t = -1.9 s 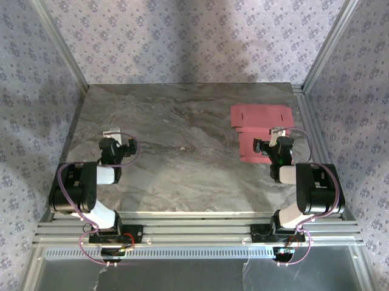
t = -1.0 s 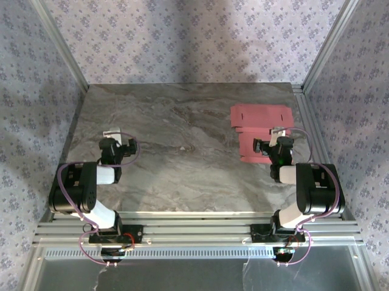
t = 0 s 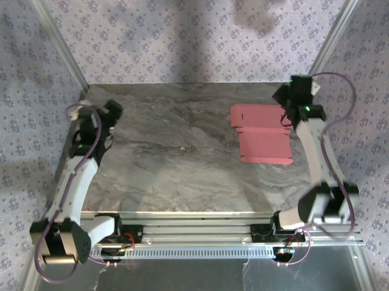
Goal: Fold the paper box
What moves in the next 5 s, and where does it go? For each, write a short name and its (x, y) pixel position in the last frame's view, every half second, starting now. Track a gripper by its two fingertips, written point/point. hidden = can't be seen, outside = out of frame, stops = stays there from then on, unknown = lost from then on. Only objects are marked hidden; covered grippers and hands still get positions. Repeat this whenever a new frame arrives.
pink and white paper box: (263, 133) (228, 140) (192, 148) (187, 150) (183, 153) (174, 150) stops
robot's left gripper: (103, 123)/(115, 106) (155, 151)/(170, 139) (143, 152)/(156, 138) (164, 143)/(168, 138) (171, 148)/(172, 148) (168, 141)/(168, 141) (175, 140)/(176, 139) (177, 157)/(178, 156) stops
robot's right gripper: (282, 94)/(296, 106) (243, 142)/(251, 148) (177, 157)/(186, 163) (211, 118)/(218, 125) (209, 137)/(213, 139) (200, 160)/(204, 162) (218, 133)/(226, 139) (211, 148)/(220, 154) (207, 151)/(216, 156) (208, 151)/(215, 156) (212, 162)/(219, 167)

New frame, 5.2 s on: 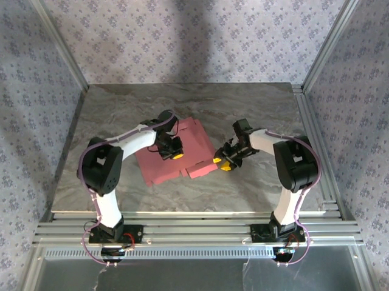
pink and white paper box: (174, 150) (174, 150) (174, 150) (175, 149) (178, 144) (181, 137) (185, 129) (189, 124) (196, 119) (214, 109) (205, 139)
robot's left gripper: (180, 156)/(181, 156) (188, 166)/(189, 166) (188, 168)/(189, 168) (188, 167)/(189, 167) (182, 131)/(189, 129) (191, 126)/(201, 135) (198, 121)/(208, 135) (206, 120)/(206, 120) (194, 107)/(194, 107) (190, 95)/(190, 95) (178, 127)/(178, 127)
robot's right gripper: (214, 162)/(221, 167) (212, 162)/(219, 167) (209, 162)/(216, 168) (211, 166)/(213, 167) (210, 136)/(210, 136) (209, 113)/(209, 114) (210, 115)/(210, 115) (216, 114)/(216, 114) (228, 85)/(235, 99) (257, 81)/(267, 91) (247, 89)/(253, 98)

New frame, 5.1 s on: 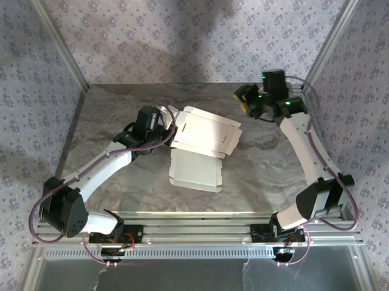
pink and white paper box: (202, 147) (202, 145) (202, 144) (201, 142) (201, 144) (201, 146) (198, 140) stops
robot's left gripper: (176, 127)/(176, 127) (175, 124)/(175, 124) (175, 125)/(175, 125) (174, 125)/(174, 125) (173, 127)/(173, 127) (132, 129)/(144, 126) (150, 125)/(155, 116) (168, 122)/(171, 112) (172, 125)/(176, 116) (173, 126)/(177, 117) (175, 124)/(179, 116)
robot's right gripper: (236, 95)/(241, 105) (216, 107)/(219, 123) (212, 104)/(213, 115) (210, 107)/(211, 117) (210, 115)/(210, 115) (200, 120)/(200, 120) (195, 113)/(195, 114) stops

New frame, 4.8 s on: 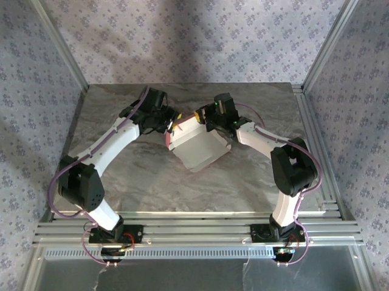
pink and white paper box: (199, 139) (199, 140) (200, 140) (201, 140) (201, 139) (196, 135) (197, 134) (202, 134) stops
robot's left gripper: (176, 125)/(179, 117) (174, 122)/(177, 112) (176, 126)/(180, 116) (176, 129)/(179, 121) (180, 127)/(182, 122) (179, 122)/(179, 121) (152, 123)/(155, 113) (164, 155)/(172, 153) (172, 141)/(180, 142) (171, 132)/(180, 134) (179, 125)/(180, 125)
robot's right gripper: (196, 114)/(196, 114) (195, 114)/(196, 114) (196, 114)/(196, 115) (199, 112)/(199, 113) (200, 113)/(200, 113) (200, 116)/(200, 116) (203, 114)/(203, 114) (213, 108)/(213, 108) (216, 107)/(216, 107) (219, 107)/(219, 108) (219, 107)/(219, 107)

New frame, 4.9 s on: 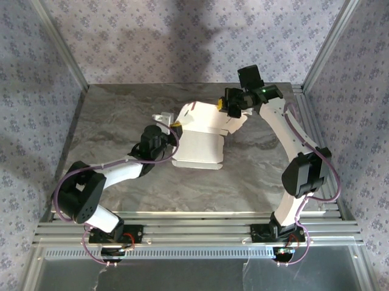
pink and white paper box: (204, 133) (208, 135) (209, 135) (216, 138) (216, 139) (212, 139) (210, 139) (214, 140) stops
robot's left gripper: (177, 124)/(180, 125) (182, 126)/(182, 126) (175, 130)/(186, 133) (162, 120)/(173, 125) (182, 128)/(192, 135) (183, 121)/(183, 121) (180, 118)/(183, 119) (149, 122)/(160, 122) (162, 145)/(169, 147) (173, 139)/(180, 142) (175, 139)/(182, 142)
robot's right gripper: (219, 107)/(219, 107) (220, 105)/(220, 105) (217, 107)/(217, 107) (220, 109)/(220, 110) (219, 112)/(219, 112) (218, 112)/(218, 112) (215, 112)/(215, 112) (215, 113)/(215, 113) (209, 116)/(209, 116) (207, 118)/(207, 118) (205, 116)/(205, 116)

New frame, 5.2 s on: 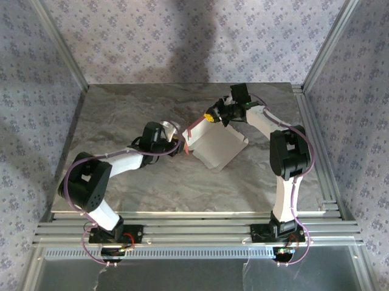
pink and white paper box: (216, 138) (218, 139) (222, 141) (224, 142) (224, 142) (224, 142) (219, 131) stops
robot's left gripper: (177, 140)/(184, 143) (184, 139)/(190, 142) (189, 139)/(195, 142) (191, 142)/(199, 147) (181, 145)/(186, 148) (186, 148)/(190, 151) (189, 140)/(194, 143) (184, 138)/(189, 142) (181, 144)/(187, 148) (184, 136)/(189, 139) (188, 134)/(193, 138)
robot's right gripper: (205, 116)/(205, 116) (206, 116)/(206, 116) (206, 117)/(206, 117) (207, 116)/(207, 116) (207, 117)/(207, 117) (207, 119)/(207, 119) (209, 109)/(209, 109) (211, 110)/(211, 110) (210, 113)/(210, 113) (209, 111)/(209, 111) (209, 110)/(209, 110)

